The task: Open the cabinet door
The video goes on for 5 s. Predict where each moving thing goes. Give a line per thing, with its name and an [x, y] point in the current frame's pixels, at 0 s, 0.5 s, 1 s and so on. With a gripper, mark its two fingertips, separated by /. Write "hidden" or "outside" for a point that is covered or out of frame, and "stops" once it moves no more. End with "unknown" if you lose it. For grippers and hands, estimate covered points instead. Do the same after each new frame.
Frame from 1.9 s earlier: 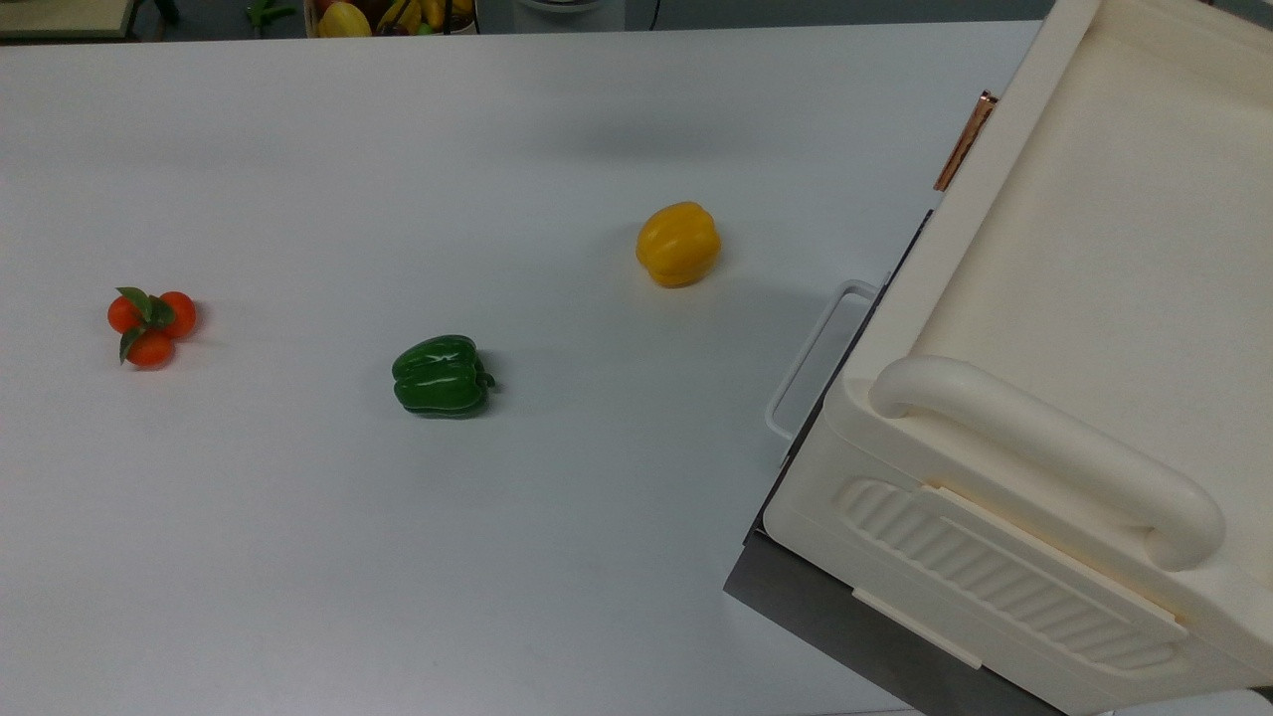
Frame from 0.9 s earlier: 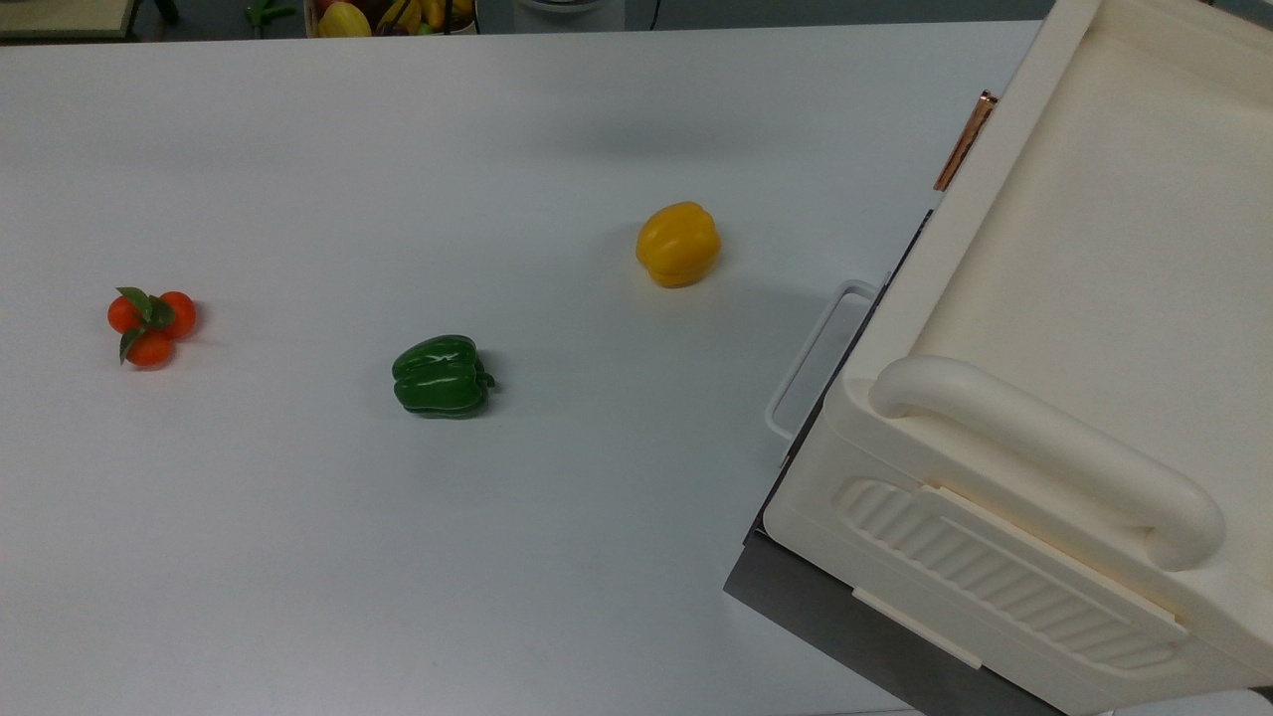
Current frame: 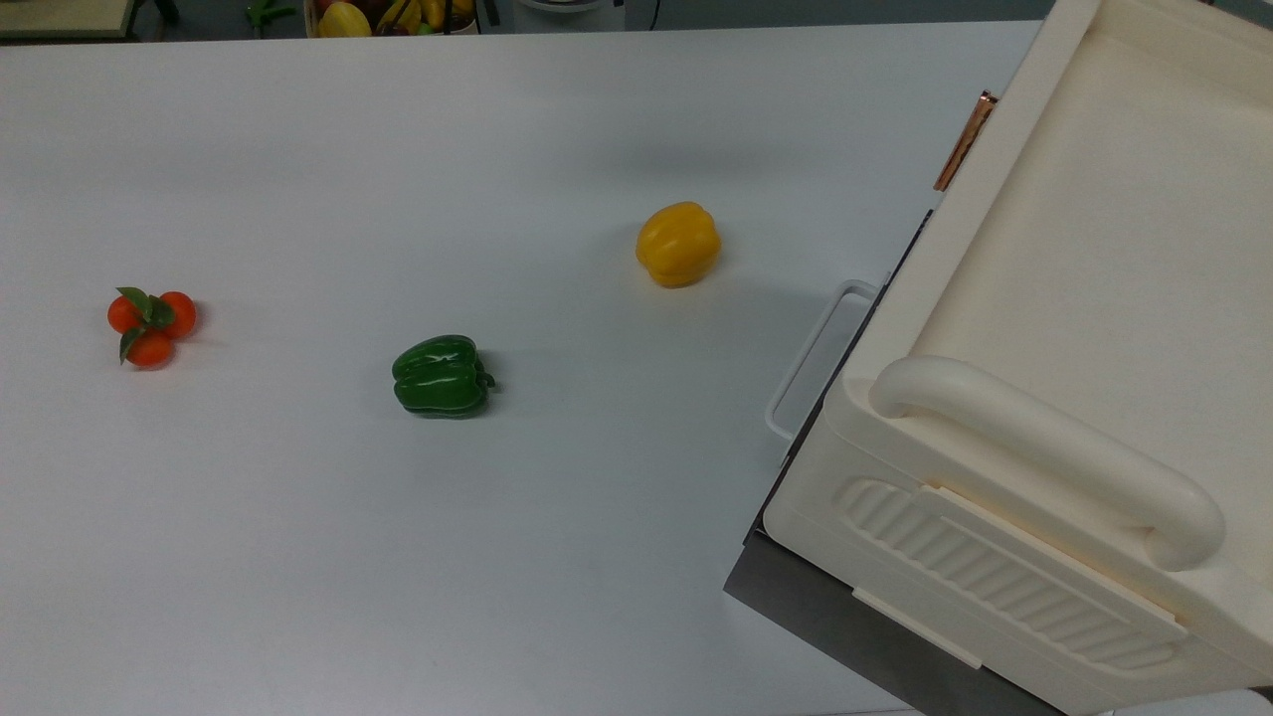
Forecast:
gripper: [505, 22]/[617, 4] [580, 5]/outside [707, 7]/outside [815, 32]/outside [826, 42]/outside [774, 49]/outside [745, 50]/outside [745, 50]/outside [783, 48]/outside [893, 85]/[965, 29] [930, 115]/[983, 73]

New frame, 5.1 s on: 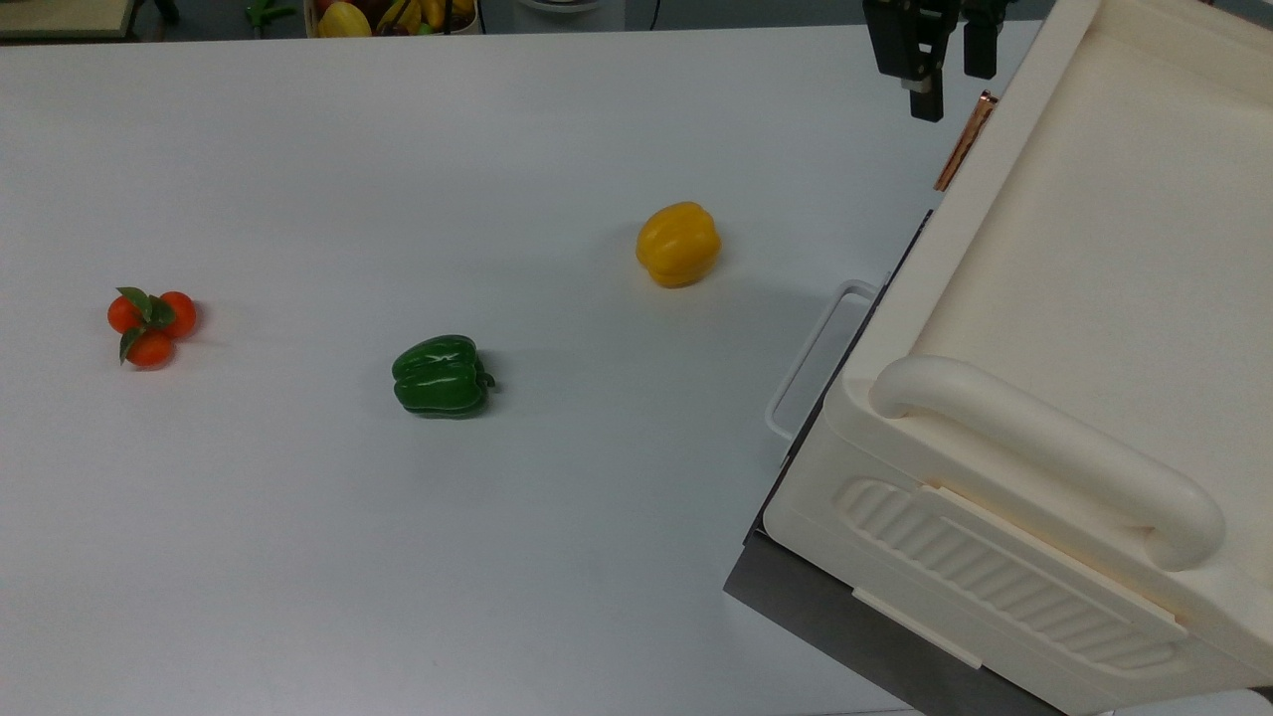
cream cabinet door with copper handle: [907, 273] [907, 273] [909, 273] [905, 273] [870, 258] [819, 253] [752, 262] [712, 275] [700, 281] stops
gripper: [935, 119]/[987, 78] [954, 136]/[993, 105] [975, 125]/[986, 116] [969, 124]/[981, 114] [895, 96]/[907, 87] [802, 71]/[812, 65] [667, 83]/[671, 82] [538, 114]/[540, 114] [464, 113]/[466, 112] [553, 83]/[555, 82] [612, 121]/[613, 121]

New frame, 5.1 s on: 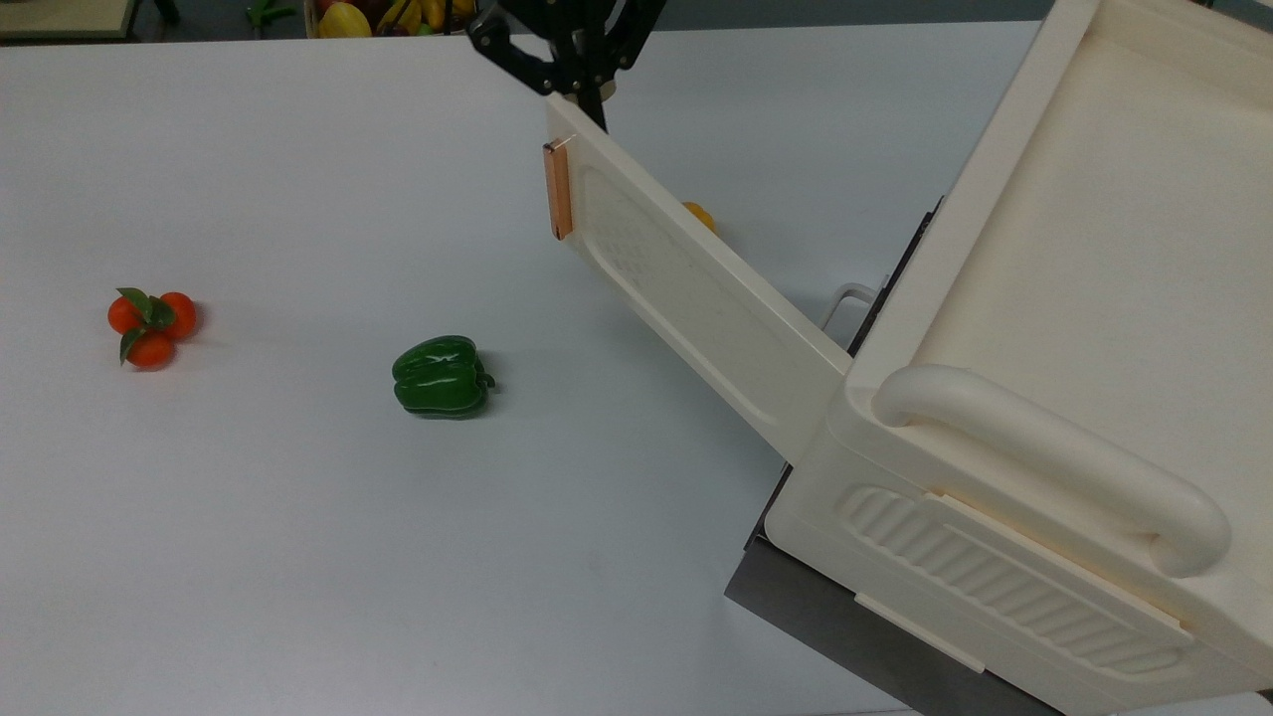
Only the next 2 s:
cream cabinet door with copper handle: [690, 288] [659, 316] [638, 345] stops
gripper: [596, 139]/[597, 139] [517, 173]/[518, 172] [458, 106]/[478, 102] outside outside

